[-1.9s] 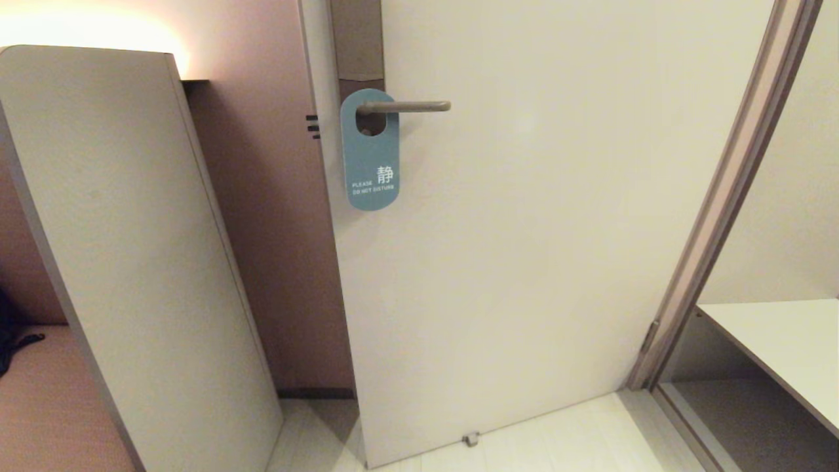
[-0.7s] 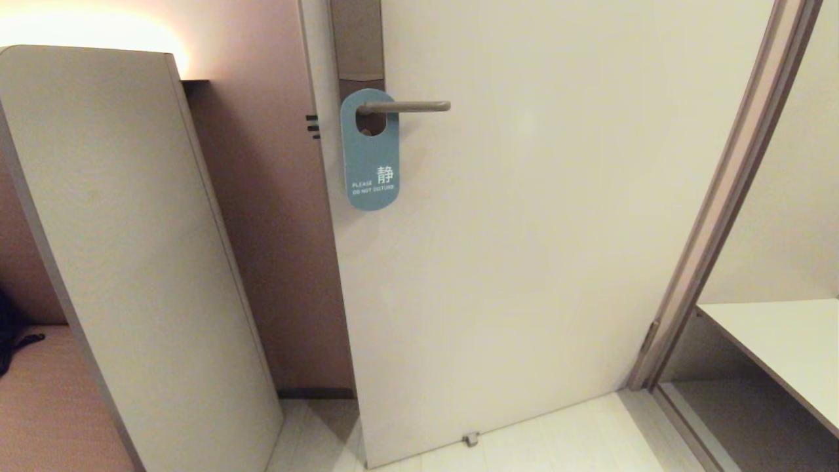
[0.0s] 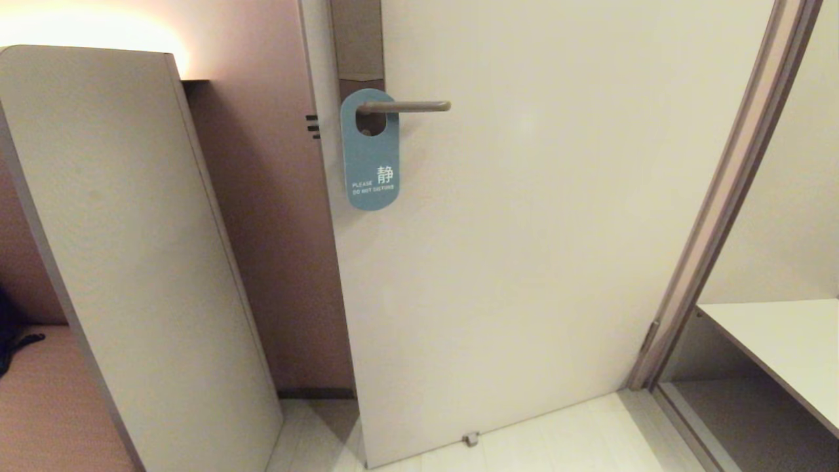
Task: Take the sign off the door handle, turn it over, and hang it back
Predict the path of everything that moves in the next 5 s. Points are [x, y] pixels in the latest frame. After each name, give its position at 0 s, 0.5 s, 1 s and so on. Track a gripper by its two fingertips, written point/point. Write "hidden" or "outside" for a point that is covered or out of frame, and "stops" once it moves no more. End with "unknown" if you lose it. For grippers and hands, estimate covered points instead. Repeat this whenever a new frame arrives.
robot's left gripper: outside outside outside outside [104, 293]/[106, 293] [200, 234]/[201, 235] [262, 178]/[262, 178] [298, 180]/[299, 180] [299, 186]/[316, 189] [298, 169]/[328, 177] [313, 180]/[343, 190]

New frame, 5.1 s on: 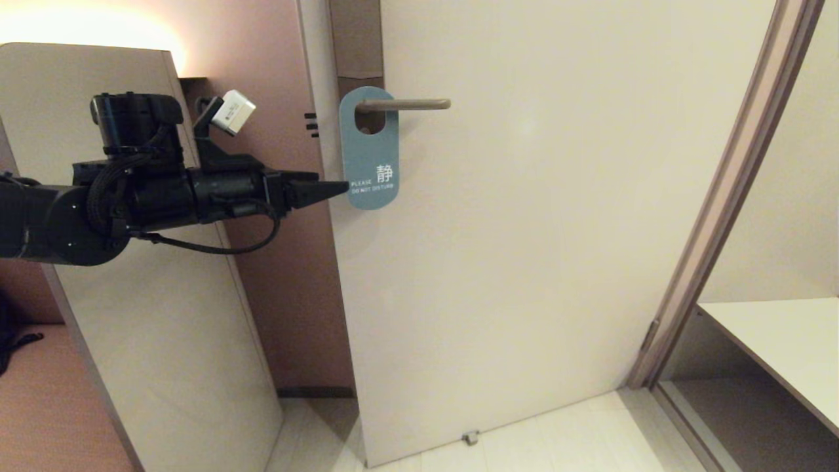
blue do-not-disturb sign: [371, 149] [371, 149] [371, 149] [368, 148] [367, 147] [367, 147] [368, 146] [371, 141] [374, 136] [380, 132] [391, 134]
robot's left gripper: [315, 180]/[345, 190] [336, 170]/[367, 181] [351, 169]/[382, 183] [357, 165]/[388, 179] [365, 170]/[396, 184] [367, 169]/[397, 183] [374, 172]/[390, 180] [381, 165]/[382, 166] [382, 159]/[383, 159] [388, 155]/[390, 155] [403, 156]/[404, 156]

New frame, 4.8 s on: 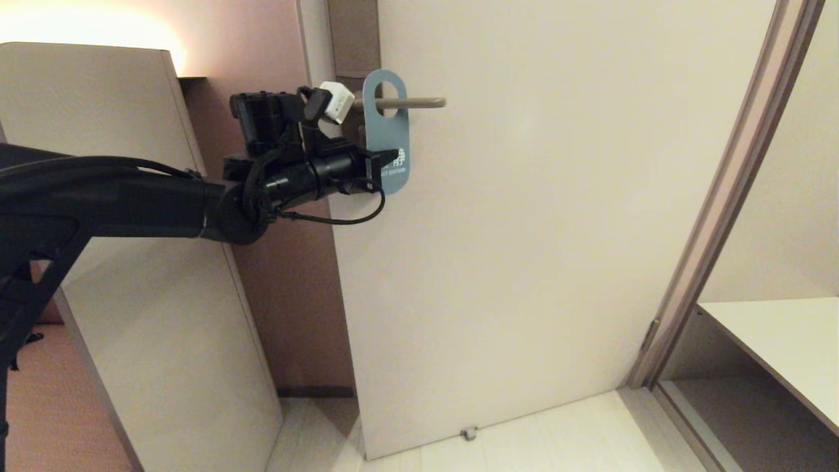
blue do-not-disturb sign: [387, 132] [398, 136] [409, 138] [417, 137] [424, 136] [431, 136] [437, 136] [456, 141] [476, 148] [500, 163] [527, 176]
robot's left gripper: [395, 155]/[397, 156] [411, 158]/[413, 158] [418, 158]/[419, 158] [428, 148]/[429, 148] [427, 152]/[429, 152] [429, 151]/[431, 152] [436, 148]/[437, 149] [458, 150]/[459, 151] [472, 164]/[474, 165] [488, 190]/[490, 190] [522, 218]/[524, 219]

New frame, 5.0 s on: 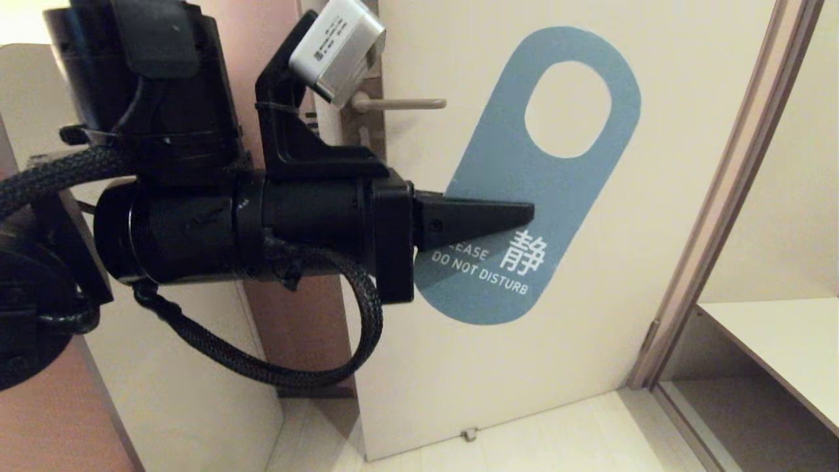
blue do-not-disturb sign: [527, 176] [556, 229] [580, 272] [583, 279] [585, 265] [601, 243] [616, 245] [619, 247] [621, 243] [633, 247] [645, 227]
robot's left gripper: [522, 218]/[524, 219] [540, 278]/[542, 280] [573, 302]/[575, 304] [572, 307]/[573, 308] [571, 291]/[573, 292] [588, 270]/[590, 272] [606, 271]/[608, 272] [606, 272]/[608, 274] [609, 269]/[611, 270] [617, 274]/[619, 275] [636, 248]/[638, 249]
robot's right gripper: outside outside outside outside outside [751, 413]/[751, 411] [712, 396]/[712, 395] [689, 369]/[693, 344] [681, 384]/[690, 331] [665, 389]/[675, 319] [635, 350]/[651, 284]

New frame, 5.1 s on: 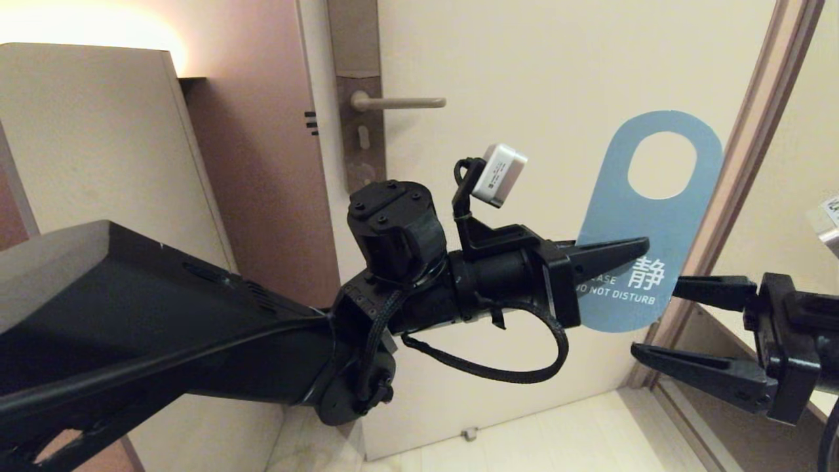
blue do-not-disturb sign: [646, 224] [658, 237] [663, 239] [662, 241] [662, 242] [668, 242] [674, 248] [681, 254] [687, 257] stops
robot's left gripper: [637, 249]/[640, 250] [648, 265]/[650, 266] [654, 262]/[656, 263] [649, 270]/[651, 271] [646, 269]/[649, 270] [654, 270]/[657, 271] [662, 272]/[664, 273] [663, 273]/[666, 274] [662, 275]/[664, 276] [642, 263]/[688, 287] [604, 265]/[676, 306]
robot's right gripper: [632, 344]/[648, 279] [622, 344]/[635, 276] [618, 365]/[624, 289] [624, 374]/[624, 292] [624, 363]/[623, 289] [625, 366]/[623, 291] [626, 366]/[624, 297] [624, 329]/[624, 327] [624, 332]/[624, 329] [623, 333]/[623, 331] [624, 339]/[624, 336]

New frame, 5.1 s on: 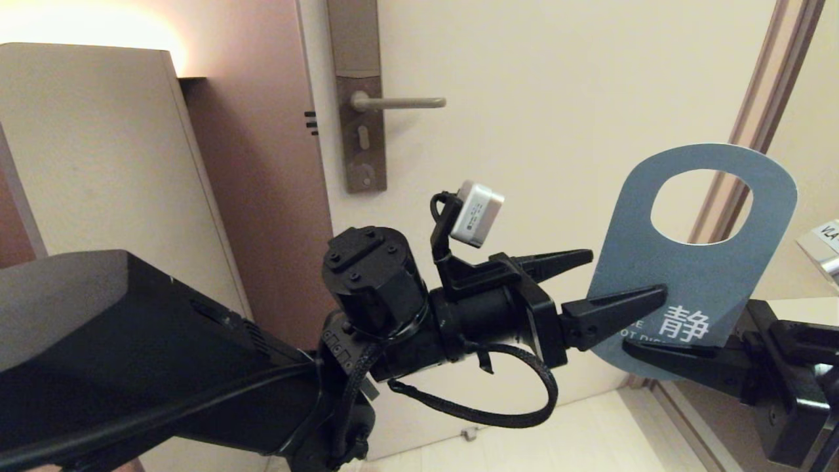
blue do-not-disturb sign: [688, 264] [686, 263] [687, 260] [686, 265] [687, 268] [691, 270] [698, 272] [703, 279] [702, 301] [699, 313] [696, 312]
robot's left gripper: [587, 259]/[658, 297] [525, 267]/[589, 304] [457, 260]/[503, 289] [399, 282]/[402, 284] [246, 294]/[247, 295] [111, 350]/[112, 350] [49, 428]/[52, 428] outside outside stops
robot's right gripper: [624, 339]/[624, 337] [624, 337]/[624, 335] [626, 332]/[626, 330] [626, 338]/[626, 336] [628, 340]/[628, 338] [633, 339]/[633, 337] [639, 337]/[640, 335] [642, 344]/[642, 342] [643, 365]/[643, 364] [651, 381]/[652, 379] [641, 344]/[642, 343]

